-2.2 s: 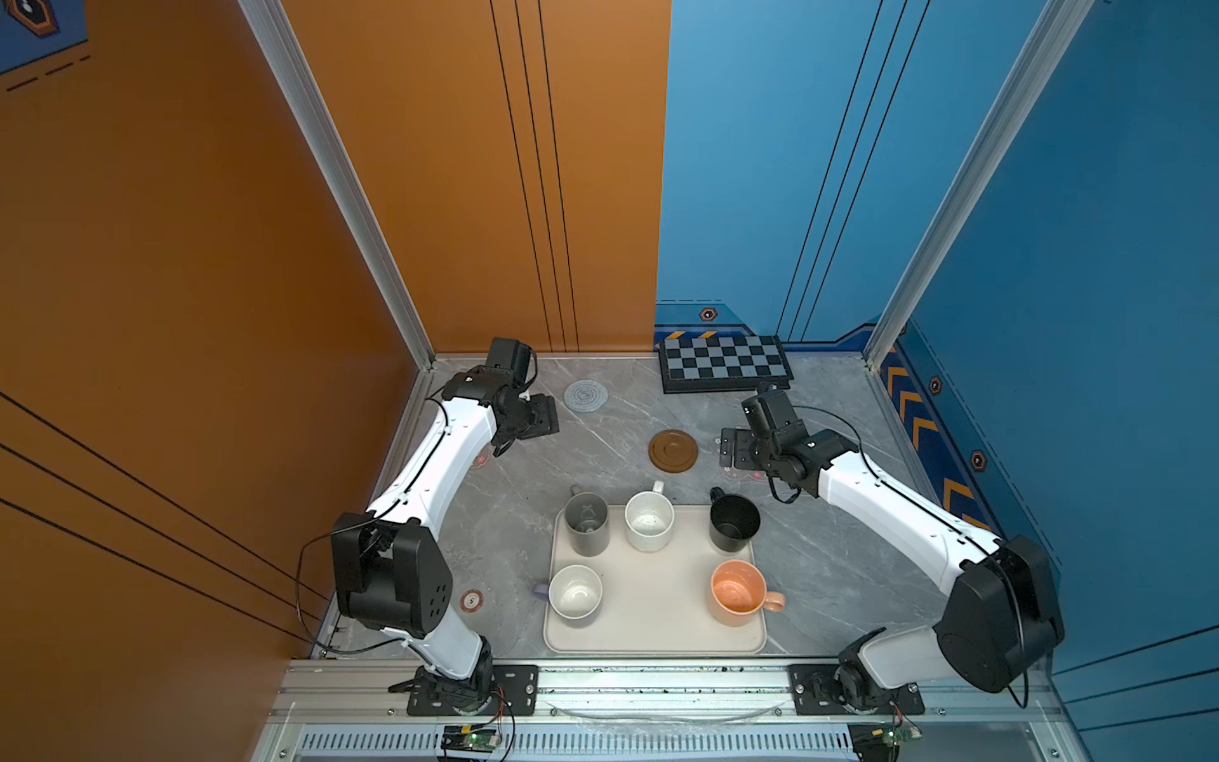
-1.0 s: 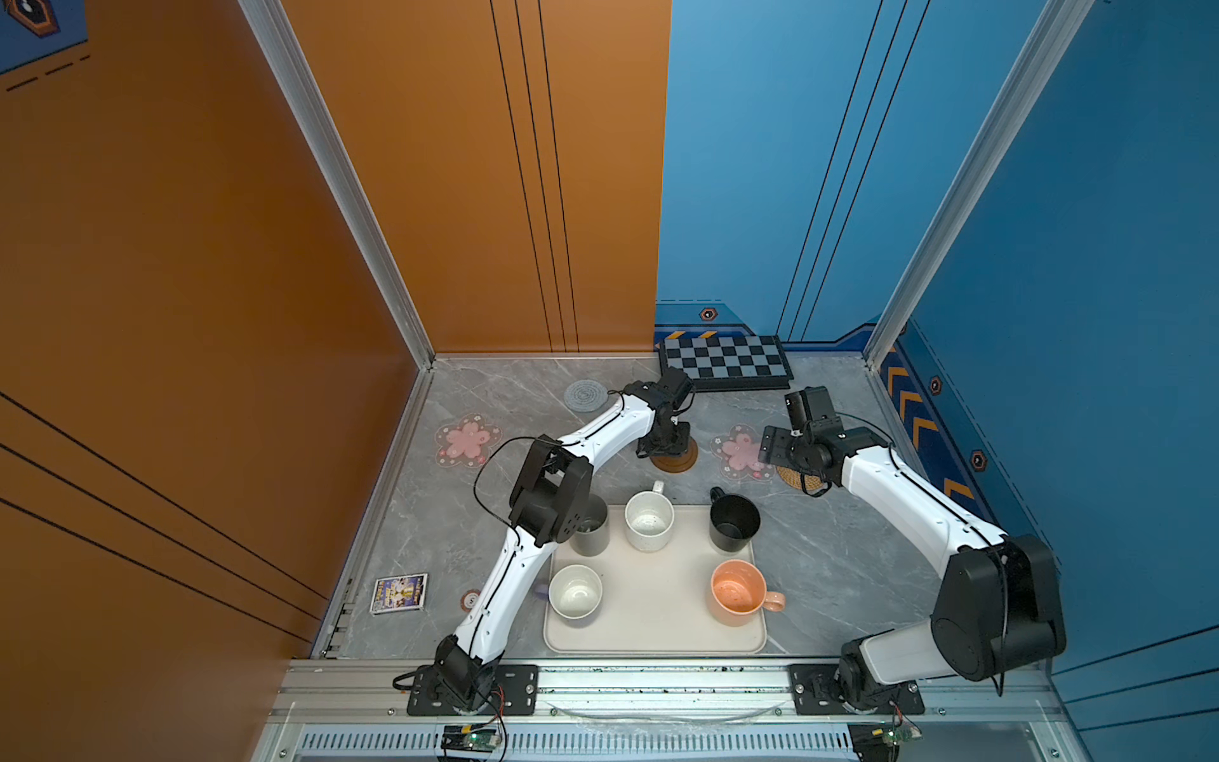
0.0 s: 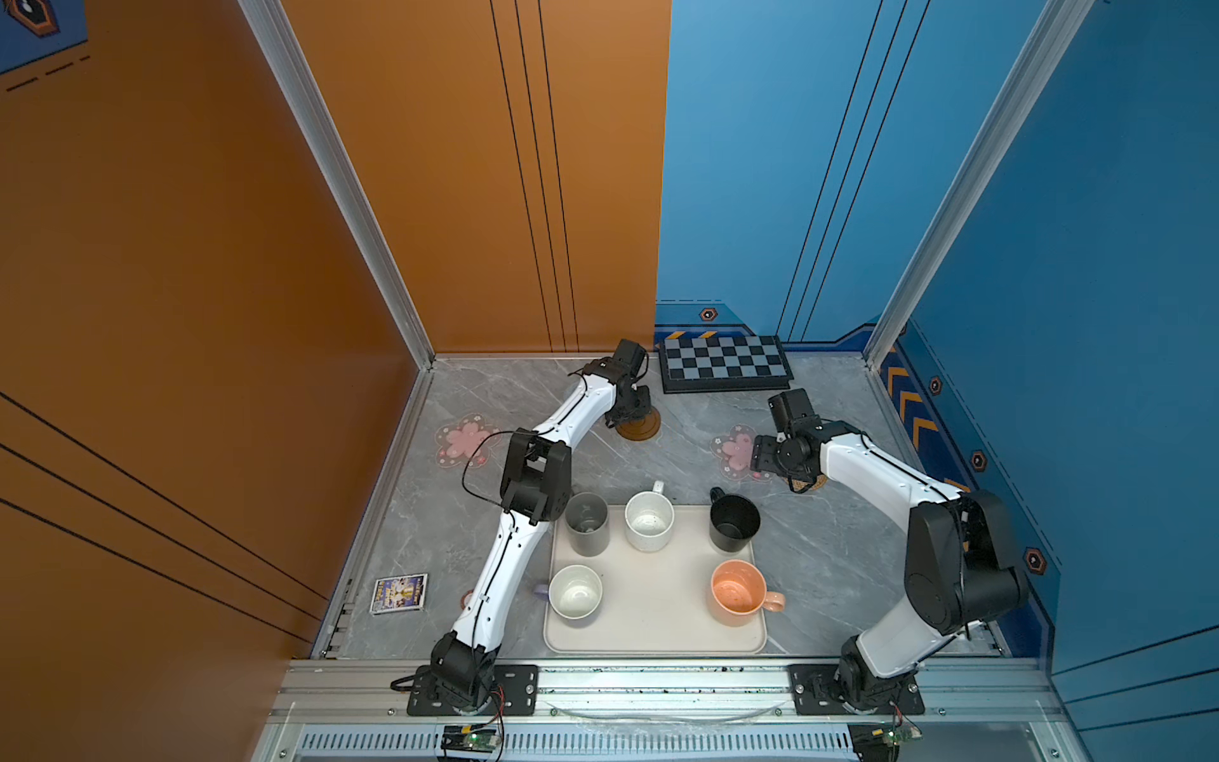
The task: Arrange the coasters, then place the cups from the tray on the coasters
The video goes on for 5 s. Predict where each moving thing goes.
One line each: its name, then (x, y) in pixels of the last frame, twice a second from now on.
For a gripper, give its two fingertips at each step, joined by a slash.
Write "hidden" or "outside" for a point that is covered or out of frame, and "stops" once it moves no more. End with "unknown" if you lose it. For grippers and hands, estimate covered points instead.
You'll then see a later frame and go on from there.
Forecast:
tan woven round coaster: (802, 471) (802, 471) (802, 471) (802, 471) (802, 471) (805, 471) (806, 471) (806, 471) (799, 474) (779, 490) (758, 486)
robot's left gripper: (636, 416)/(643, 415) (639, 416)/(649, 414) (632, 390)/(648, 389) (612, 409)/(628, 408) (602, 413)/(618, 412) (594, 418)/(610, 417) (597, 420)/(613, 419) (601, 423)/(617, 422) (594, 428)/(610, 427) (603, 424)/(617, 423) (633, 421)/(645, 420)
robot's right gripper: (757, 459)/(793, 467) (765, 454)/(801, 463) (752, 473)/(782, 478) (737, 479)/(760, 482) (734, 473)/(752, 477) (743, 458)/(760, 463) (759, 453)/(781, 459) (799, 459)/(816, 466) (790, 475)/(807, 482) (771, 497)/(787, 502) (744, 488)/(759, 491)

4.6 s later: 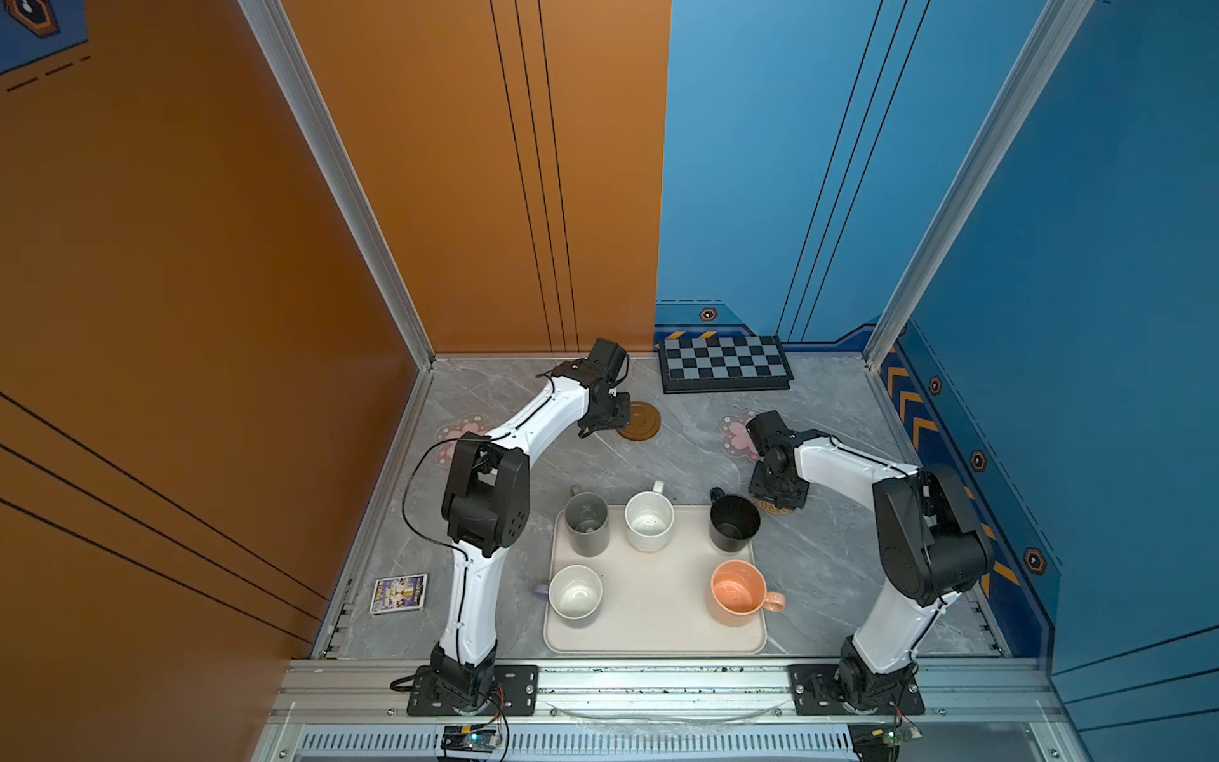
dark brown round coaster: (638, 421) (638, 421) (638, 421) (631, 426) (600, 442) (558, 455) (542, 455) (541, 455) (541, 455) (541, 455) (536, 445)
tan woven round coaster: (775, 493) (754, 484) (742, 478) (731, 474) stops
robot's left gripper: (611, 422)/(624, 422) (634, 427)/(646, 426) (639, 423)/(650, 422) (635, 422)/(645, 420) (595, 442)/(605, 439) (544, 452)/(554, 448) (533, 447)/(543, 442) (540, 439)/(550, 435) (544, 450)/(552, 448) (543, 450)/(551, 447) (541, 437)/(549, 434)
robot's right gripper: (766, 496)/(782, 501) (742, 486)/(758, 490) (725, 480)/(740, 483) (719, 479)/(740, 482) (719, 455)/(749, 462) (744, 435)/(777, 445) (748, 436)/(781, 446) (748, 438)/(781, 449) (748, 439)/(781, 450) stops

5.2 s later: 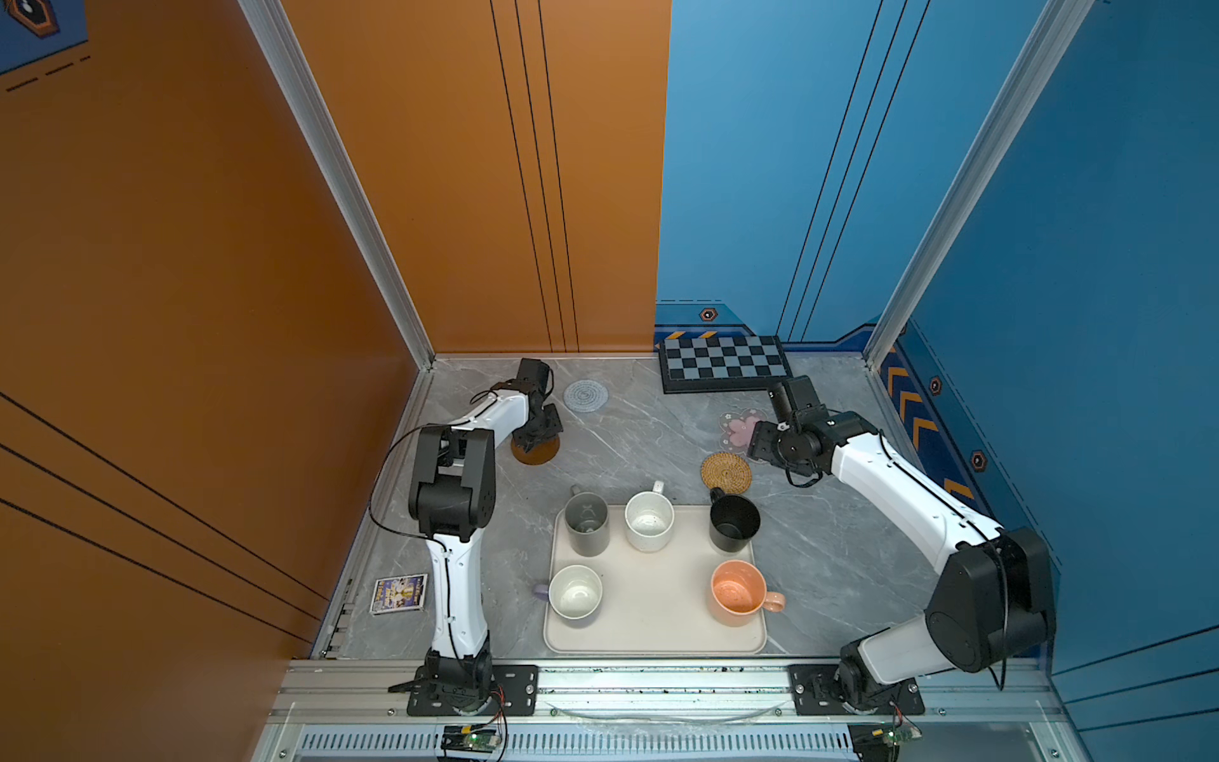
tan woven round coaster: (726, 472) (726, 472) (726, 472) (722, 471) (700, 462) (665, 451) (635, 445) stops
robot's left gripper: (541, 438)/(549, 435) (537, 398)/(555, 392) (530, 431)/(546, 424) (522, 435)/(538, 429) (519, 442)/(533, 436) (516, 446)/(529, 440) stops
robot's right gripper: (753, 446)/(787, 457) (740, 459)/(771, 467) (721, 471)/(742, 474) (712, 470)/(731, 473) (686, 455)/(704, 458) (654, 448)/(672, 450) (617, 443)/(634, 445) (610, 441)/(627, 443) (612, 441)/(630, 443) (619, 441)/(640, 444) (622, 442)/(645, 444)

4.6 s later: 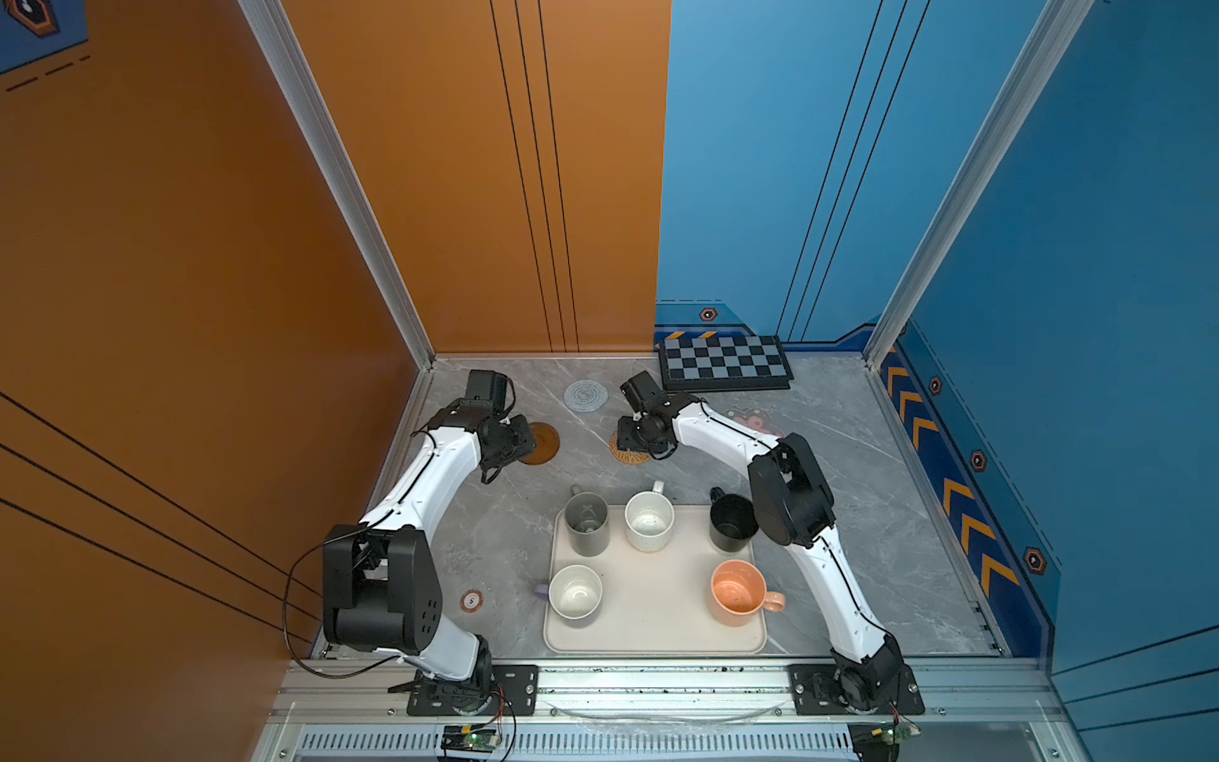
robot's left gripper: (517, 451)/(528, 446) (518, 451)/(530, 446) (575, 439)/(587, 436) (633, 437)/(642, 435) (625, 441)/(634, 438) (621, 436)/(629, 433) (628, 412)/(638, 409) (610, 402)/(620, 399) (605, 409)/(615, 406) (604, 410)/(614, 407) (599, 416)/(609, 413)
robot's right gripper: (619, 442)/(640, 444) (624, 436)/(648, 438) (685, 432)/(709, 437) (734, 422)/(758, 430) (741, 427)/(765, 435) (745, 431)/(769, 439) (749, 427)/(773, 434) (752, 417)/(779, 426) (749, 408)/(775, 417) (744, 409)/(770, 419) (722, 411)/(746, 422)

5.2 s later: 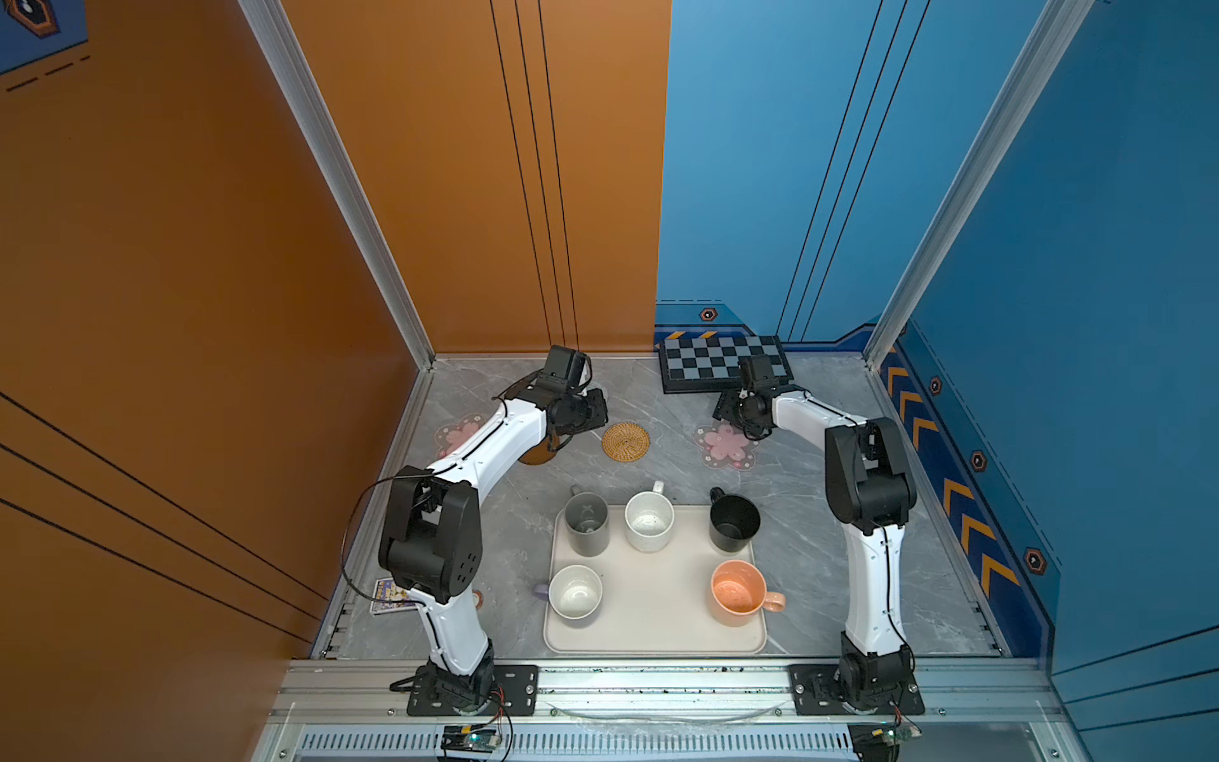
robot's left gripper: (596, 417)/(606, 414) (590, 415)/(601, 412) (581, 414)/(593, 411) (575, 416)/(586, 413) (570, 417)/(582, 414) (563, 418)/(576, 414) (540, 423)/(560, 418) (519, 461)/(551, 458) (511, 508)/(546, 504) (518, 513)/(554, 510) (528, 509)/(563, 507)
robot's right gripper: (717, 411)/(741, 423) (747, 403)/(774, 416) (738, 441)/(766, 452) (726, 443)/(753, 454) (710, 436)/(736, 446) (709, 439)/(736, 449) (734, 418)/(765, 429) (760, 434)/(796, 444) (786, 484)/(827, 494) (782, 500)/(824, 508) (767, 491)/(807, 498)

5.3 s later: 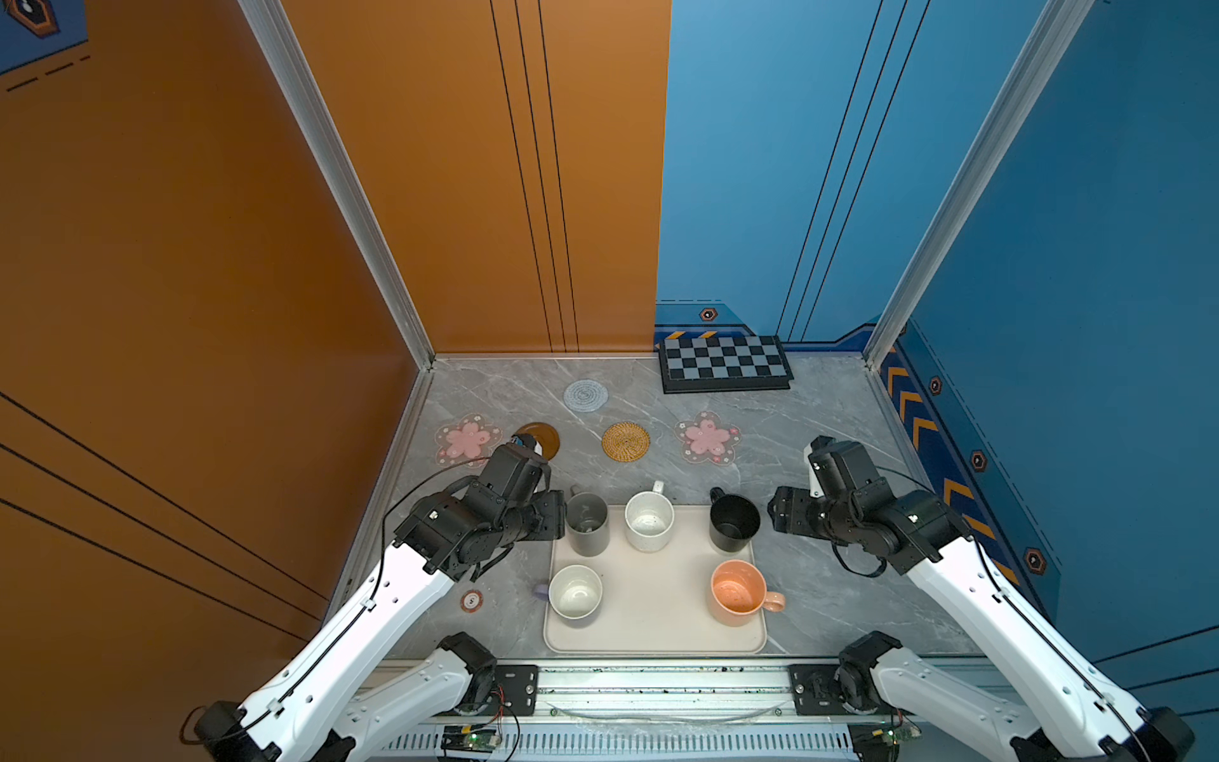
white mug with lavender handle: (573, 594) (573, 594) (573, 594) (573, 594) (573, 594) (573, 594) (573, 594) (574, 595) (585, 599) (598, 600) (604, 600)
robot's left gripper: (530, 511)/(566, 510) (530, 493)/(566, 498) (536, 491)/(571, 496) (531, 479)/(565, 480) (515, 485)/(550, 485) (488, 567)/(522, 563) (495, 594)/(527, 584) (510, 592)/(540, 582) (525, 613)/(554, 607) (542, 619)/(569, 614) (544, 606)/(575, 601)
robot's right gripper: (769, 508)/(810, 515) (779, 535)/(821, 547) (778, 516)/(823, 528) (767, 484)/(812, 491) (759, 473)/(804, 479) (751, 468)/(795, 475) (744, 471)/(787, 477) (752, 482)/(795, 488) (750, 490)/(793, 497) stops

